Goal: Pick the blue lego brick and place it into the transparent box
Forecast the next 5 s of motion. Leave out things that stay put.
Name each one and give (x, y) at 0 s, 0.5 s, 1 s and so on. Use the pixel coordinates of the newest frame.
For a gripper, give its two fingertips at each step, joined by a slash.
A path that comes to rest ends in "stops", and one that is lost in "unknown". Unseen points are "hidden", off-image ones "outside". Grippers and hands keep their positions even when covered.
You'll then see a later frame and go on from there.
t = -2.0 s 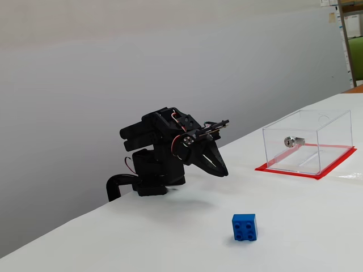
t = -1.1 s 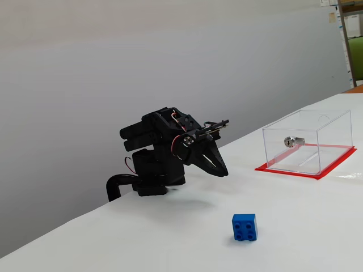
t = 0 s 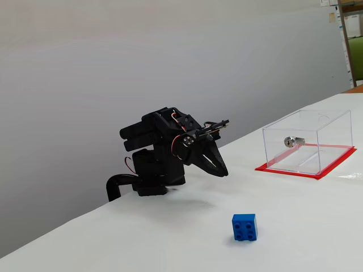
black robot gripper: (223, 176)/(227, 175) (223, 176)/(227, 175) (223, 176)/(227, 175) (223, 176)/(227, 175) (223, 176)/(227, 175) (223, 176)/(227, 175) (223, 176)/(227, 175) (223, 176)/(227, 175) (223, 176)/(227, 175) (222, 179)/(227, 178) (214, 177)/(219, 175)

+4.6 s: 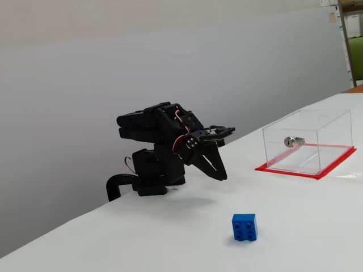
black robot gripper: (222, 180)/(226, 178) (212, 176)/(217, 175) (202, 171)/(207, 171) (192, 167)/(197, 167) (187, 179)/(193, 178) (202, 186)/(207, 186) (217, 184)/(219, 182) (223, 184)/(231, 180) (227, 199)/(236, 192) (237, 216)/(246, 206) (244, 220)/(252, 210)

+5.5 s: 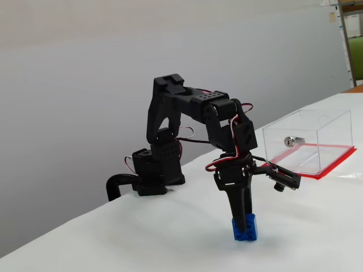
blue lego brick: (244, 227) (244, 227) (250, 222) (255, 207) (264, 164) (269, 113) (277, 66) (282, 50) (285, 54) (302, 83) (307, 96)
black robot gripper: (243, 231)/(249, 219) (242, 239)/(248, 224) (246, 235)/(249, 224) (251, 218)/(255, 209) (262, 173)/(265, 165) (268, 120)/(269, 116) (278, 73)/(278, 69) (285, 55)/(285, 53) (290, 59)/(291, 57) (306, 89)/(308, 86) (311, 102)/(314, 99)

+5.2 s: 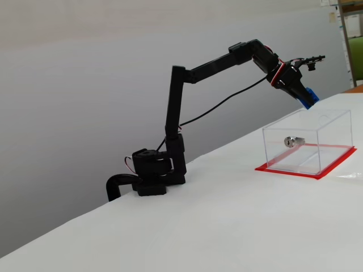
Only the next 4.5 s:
blue lego brick: (308, 98) (297, 142) (294, 154) stops
black robot gripper: (312, 105)/(314, 101) (308, 104)/(316, 104) (307, 104)/(312, 104) (305, 96)/(306, 95) (289, 86)/(290, 85) (255, 97)/(257, 96) (227, 121)/(230, 119) (222, 152)/(226, 150) (221, 164)/(225, 162) (220, 175)/(225, 173)

